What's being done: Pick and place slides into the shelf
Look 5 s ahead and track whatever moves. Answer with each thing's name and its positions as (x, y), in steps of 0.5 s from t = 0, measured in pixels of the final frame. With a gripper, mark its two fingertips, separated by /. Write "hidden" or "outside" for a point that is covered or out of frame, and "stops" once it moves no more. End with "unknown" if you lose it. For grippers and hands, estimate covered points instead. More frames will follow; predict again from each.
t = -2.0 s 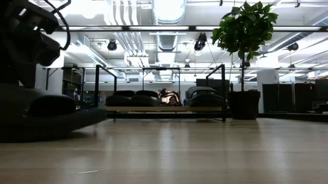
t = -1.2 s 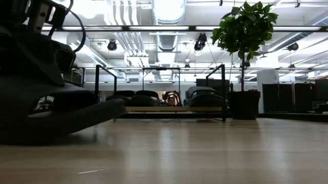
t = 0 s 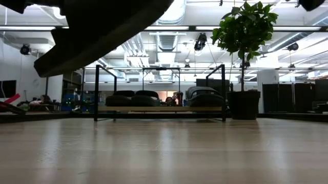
dark slide sandal: (104, 30) (114, 25) (124, 23) (132, 21) (139, 19) (146, 14) (161, 11) (183, 14) (194, 21) (195, 29) (188, 39)
robot's left gripper: outside outside outside outside outside outside outside outside outside outside (96, 4)/outside
robot's right gripper: outside outside (203, 2)/outside (202, 3)/outside (199, 5)/outside outside outside (206, 1)/outside (212, 7)/(212, 5) (208, 12)/(209, 11) (194, 17)/(195, 17)

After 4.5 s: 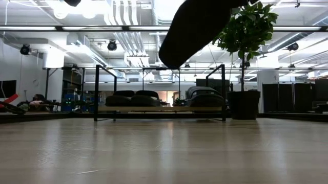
dark slide sandal: (195, 29) (188, 39) (180, 50) (173, 61) (168, 71) (169, 80) (170, 84) (170, 87) (171, 90) (171, 94) (171, 96)
robot's left gripper: outside (96, 4)/outside (92, 12)/(92, 3) (90, 12)/(90, 4) (84, 9)/(83, 1) (81, 7)/outside stops
robot's right gripper: (208, 12)/(209, 11) (194, 17)/(195, 17) (182, 36)/(183, 36) (170, 49)/(171, 48) (166, 60)/(167, 59) (170, 67)/(171, 66) (171, 74)/(171, 73) (172, 78)/(172, 77) (171, 86)/(172, 82) (170, 93)/(173, 89) (168, 87)/(171, 82)

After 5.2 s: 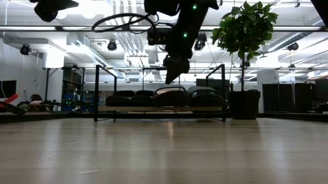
robot's left gripper: (80, 8)/outside (80, 7)/outside (80, 7)/outside (79, 6)/outside (79, 6)/outside (79, 5)/outside (79, 5)/outside (79, 4)/outside (78, 1)/outside stops
robot's right gripper: (167, 83)/(169, 76) (169, 91)/(168, 82) (171, 91)/(171, 86) (172, 84)/(172, 84) (171, 85)/(171, 85) (166, 87)/(168, 80) (164, 75)/(167, 69) (144, 31)/(147, 32) (172, 10)/(172, 13) outside outside

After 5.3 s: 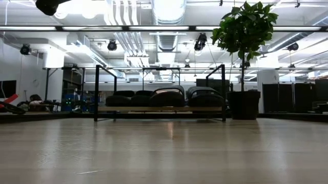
robot's left gripper: outside outside (79, 1)/outside (80, 3)/outside (80, 2)/outside (80, 2)/outside outside (108, 20)/(108, 20) (90, 39)/(90, 39) (83, 53)/(83, 53) (82, 53)/(82, 53)
robot's right gripper: outside outside (244, 10)/(244, 10) (259, 20)/(259, 20) (254, 33)/(254, 33) (259, 38)/(259, 38) (258, 33)/(258, 33) (258, 33)/(258, 33) (258, 34)/(258, 34) (256, 39)/(256, 39) (255, 45)/(255, 45)

